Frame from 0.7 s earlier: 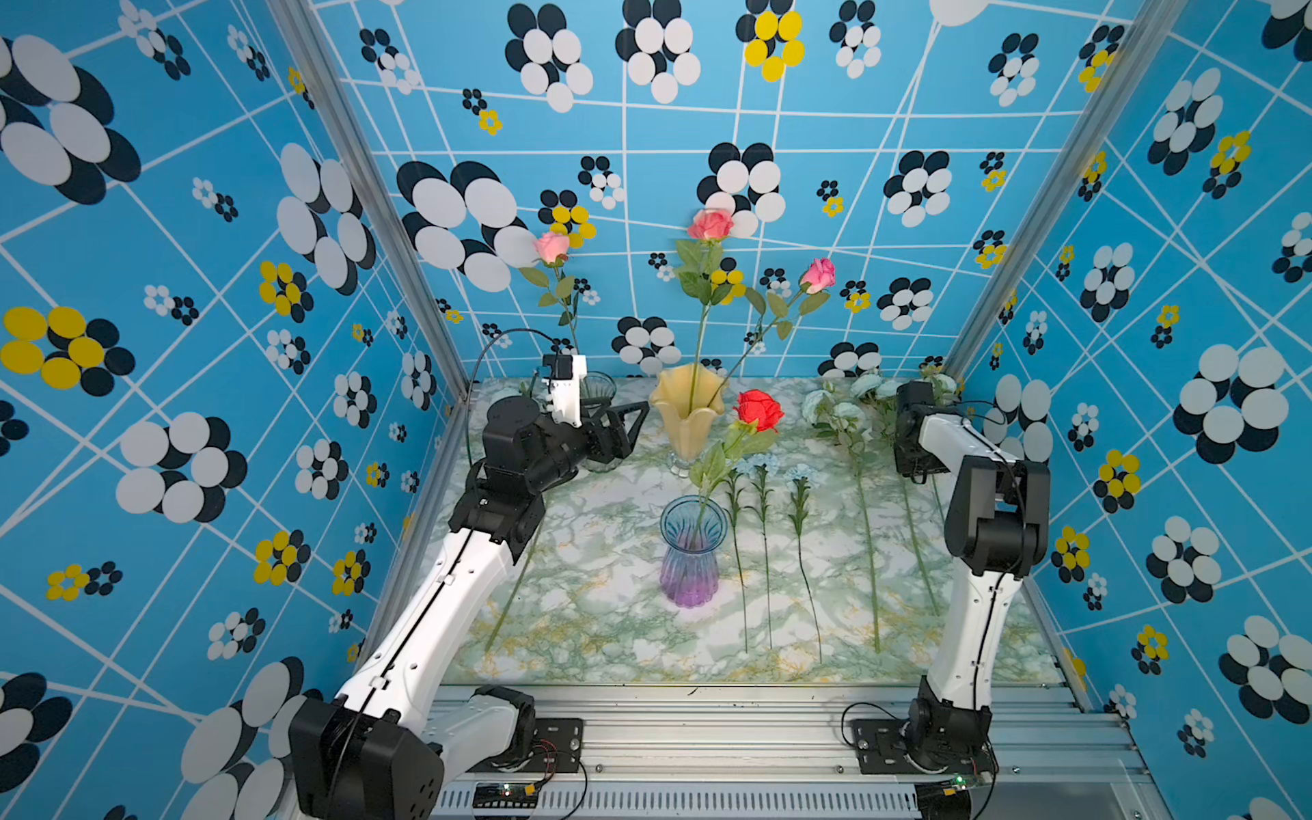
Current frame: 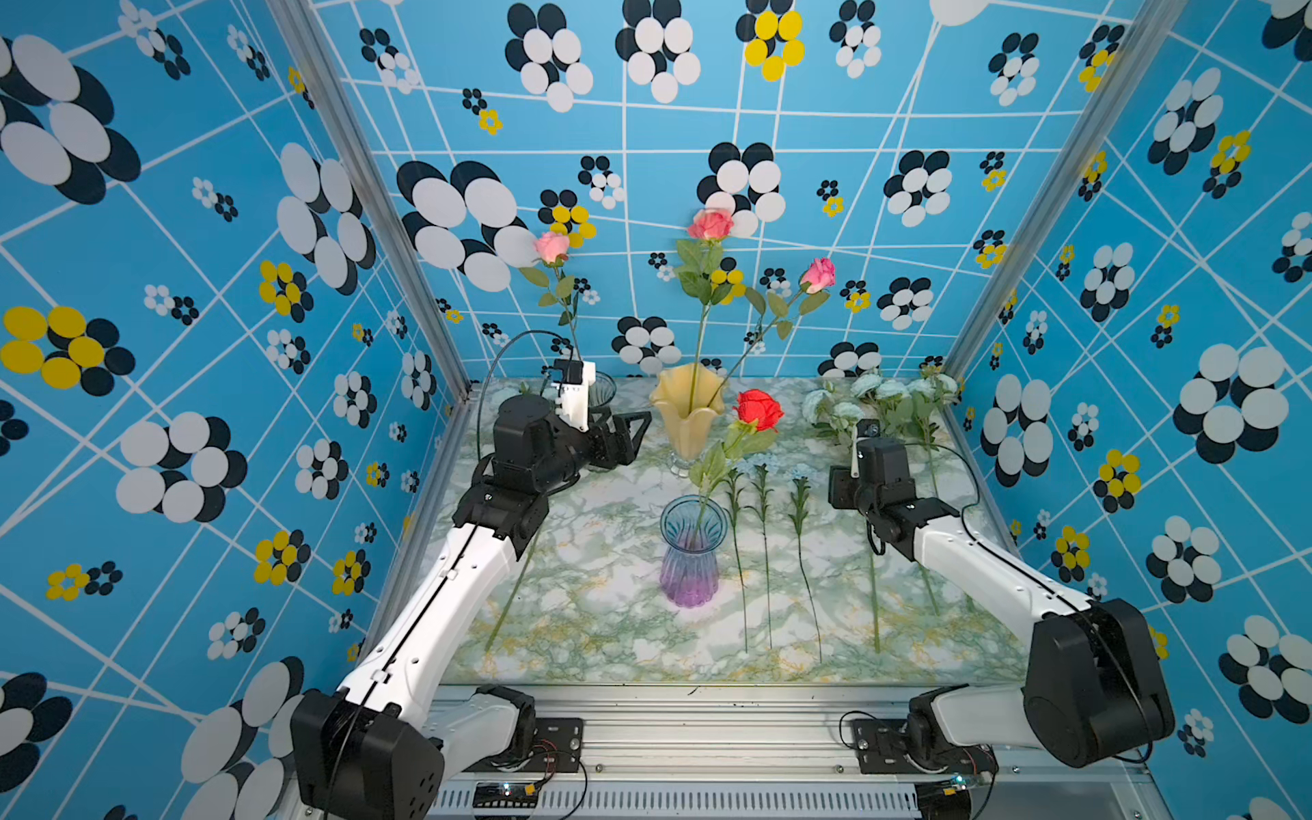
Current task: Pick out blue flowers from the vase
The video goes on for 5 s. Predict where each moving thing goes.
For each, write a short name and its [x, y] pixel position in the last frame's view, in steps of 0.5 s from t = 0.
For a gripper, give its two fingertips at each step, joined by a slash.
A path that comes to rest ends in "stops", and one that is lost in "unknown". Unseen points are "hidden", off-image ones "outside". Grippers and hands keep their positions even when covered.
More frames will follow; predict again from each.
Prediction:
blue-purple glass vase: [693, 549] [693, 549] [693, 549] [693, 549] [693, 549] [695, 547] [667, 528] [620, 506] [590, 497] [580, 489] [574, 485]
red rose: [730, 447] [730, 447] [730, 447] [730, 447] [730, 447] [731, 443] [731, 450] [690, 449] [644, 424] [637, 421] [617, 408]
robot's left gripper: [611, 411]/[650, 417] [633, 457]/[675, 469] [646, 498]/[683, 511] [662, 510]/[690, 519] [672, 510]/[685, 514] [679, 511]/[686, 513] [642, 498]/[648, 499] [593, 481]/[598, 481] [563, 473]/[568, 472] [556, 465]/[562, 464] [540, 460]/[549, 457]
robot's right gripper: [832, 474]/[864, 475] [794, 470]/[821, 470] stops

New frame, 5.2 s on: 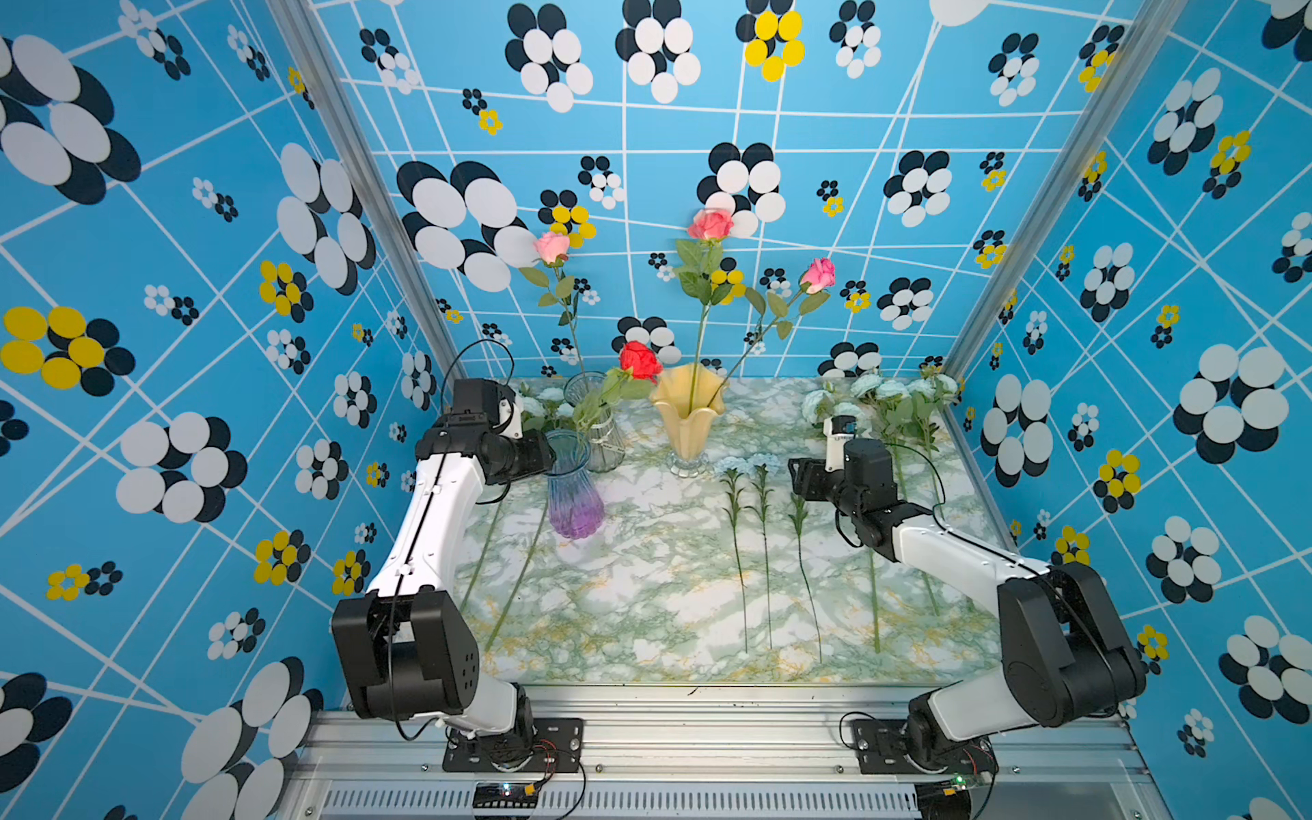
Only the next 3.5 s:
red rose: [607, 400] [582, 389] stops
robot's left gripper: [530, 464]/[556, 456] [502, 454]/[552, 444] [518, 485]/[581, 484] [498, 536]/[557, 526] [478, 542]/[532, 529] [511, 520]/[560, 515] [513, 509]/[563, 506] [519, 505]/[568, 504]
robot's right gripper: [789, 462]/[819, 463] [790, 462]/[819, 463] [796, 464]/[827, 465] [869, 454]/[927, 465] [880, 509]/[934, 518] [875, 493]/[926, 505] [860, 492]/[910, 499] [859, 492]/[909, 498]

